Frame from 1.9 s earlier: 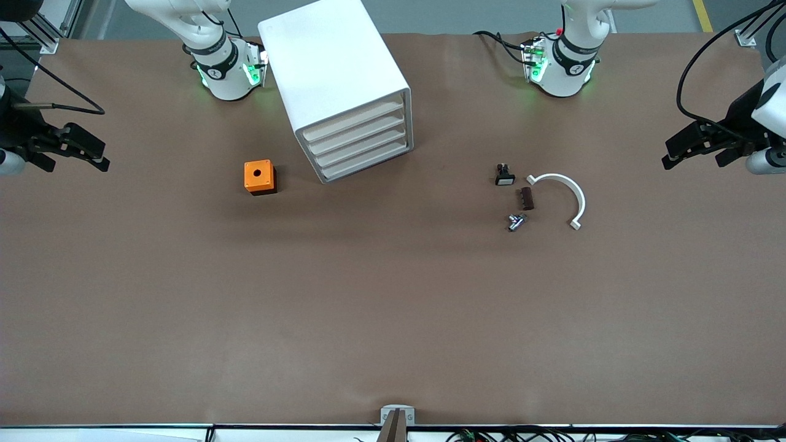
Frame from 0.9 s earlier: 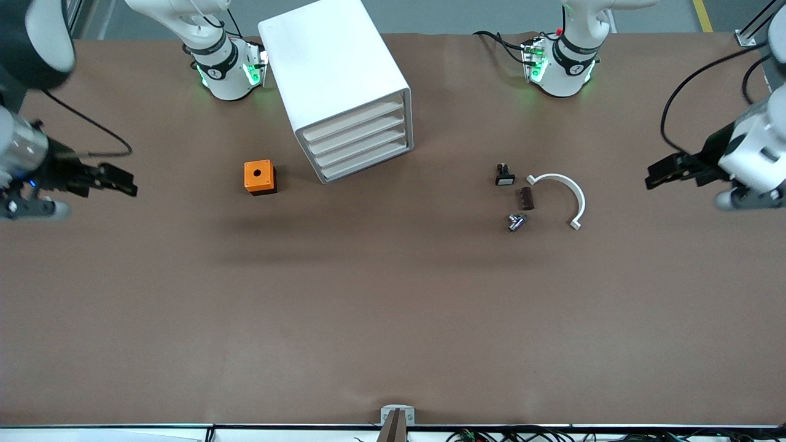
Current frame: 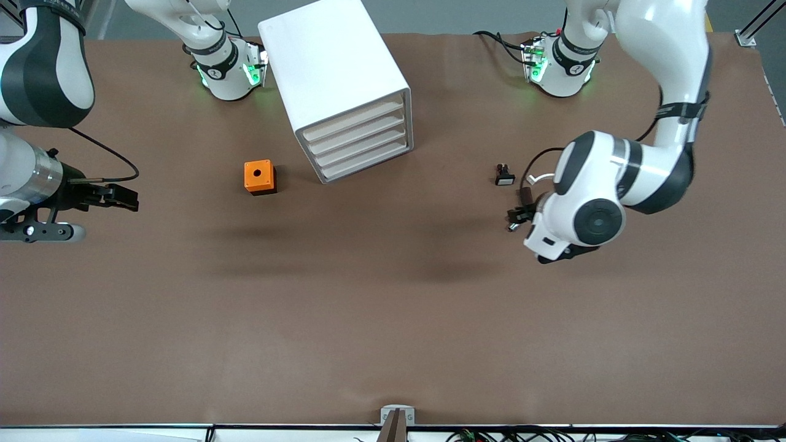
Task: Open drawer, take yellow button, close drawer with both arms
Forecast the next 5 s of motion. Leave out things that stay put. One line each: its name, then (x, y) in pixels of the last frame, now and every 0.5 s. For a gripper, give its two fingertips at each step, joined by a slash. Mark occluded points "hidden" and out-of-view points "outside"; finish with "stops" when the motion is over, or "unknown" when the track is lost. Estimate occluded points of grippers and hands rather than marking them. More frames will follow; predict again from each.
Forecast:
white top drawer: (334, 71) (334, 71) (334, 71) (334, 71) (334, 71) (334, 71) (334, 71) (335, 72) (336, 76) (342, 91) (353, 116)
robot's left gripper: (517, 211)/(553, 200) (449, 194)/(477, 168) (412, 180)/(428, 147) (399, 171)/(402, 138) (387, 137)/(388, 117) (390, 119)/(390, 104) (384, 110)/(385, 96) (382, 102)/(382, 96) (383, 101)/(383, 99) (390, 117)/(390, 114) (405, 140)/(405, 137)
robot's right gripper: (89, 206)/(134, 206) (90, 206)/(135, 207) (102, 202)/(146, 208) (155, 190)/(191, 208) (154, 190)/(191, 208) (155, 190)/(191, 208) (155, 190)/(191, 208) (155, 190)/(191, 207) (169, 187)/(204, 206) (252, 163)/(284, 187) (318, 138)/(345, 165)

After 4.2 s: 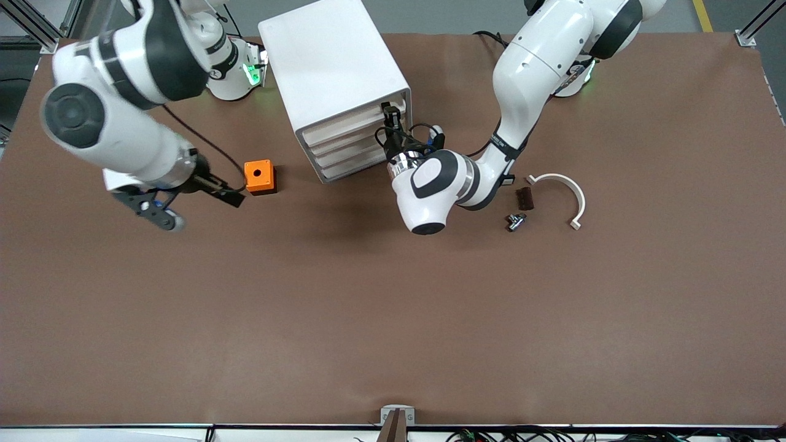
white top drawer: (336, 77) (347, 102) (358, 128) (363, 139) (364, 141) (365, 142) (365, 142) (365, 142) (364, 141) (362, 137) (360, 134)
yellow button with dark body: hidden hidden (391, 141) (390, 143) (390, 145) (384, 150) (300, 197) (215, 243) (173, 270) (173, 281) (173, 293)
robot's left gripper: (384, 106)/(384, 103) (396, 128)/(396, 125) (412, 149)/(412, 146) (420, 158)/(420, 154) (423, 175)/(427, 157) (418, 204)/(436, 172) (417, 233)/(437, 202) (406, 241)/(431, 215) (397, 239)/(426, 219) (380, 222)/(413, 205) (365, 202)/(397, 187)
robot's right gripper: (205, 177)/(240, 198) (285, 151)/(315, 177) (338, 125)/(364, 153) (373, 126)/(394, 153) (385, 135)/(400, 159) (396, 140)/(403, 150) (333, 168)/(344, 176) (210, 228)/(224, 233) (153, 268)/(166, 269) (159, 282)/(171, 283) (163, 285)/(182, 287)

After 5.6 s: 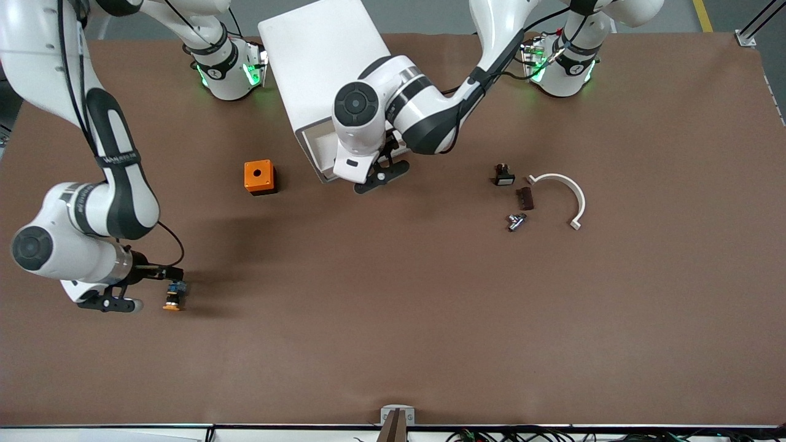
white top drawer: (340, 86) (335, 73) stops
robot's left gripper: (351, 170)/(383, 154) (343, 155)/(373, 139) (339, 147)/(368, 129) (338, 143)/(367, 124) (341, 154)/(369, 133) (388, 169)/(422, 146) (527, 143)/(570, 132) (656, 135)/(702, 135) (643, 152)/(689, 153) (690, 145)/(744, 145) (694, 149)/(748, 149)
robot's right gripper: (145, 273)/(178, 276) (124, 233)/(161, 234) (106, 207)/(147, 208) (93, 204)/(135, 205) (76, 202)/(120, 205) (58, 184)/(103, 188) (54, 163)/(100, 165) (57, 164)/(103, 166) (65, 162)/(111, 163) (64, 168)/(110, 168) (64, 163)/(112, 161)

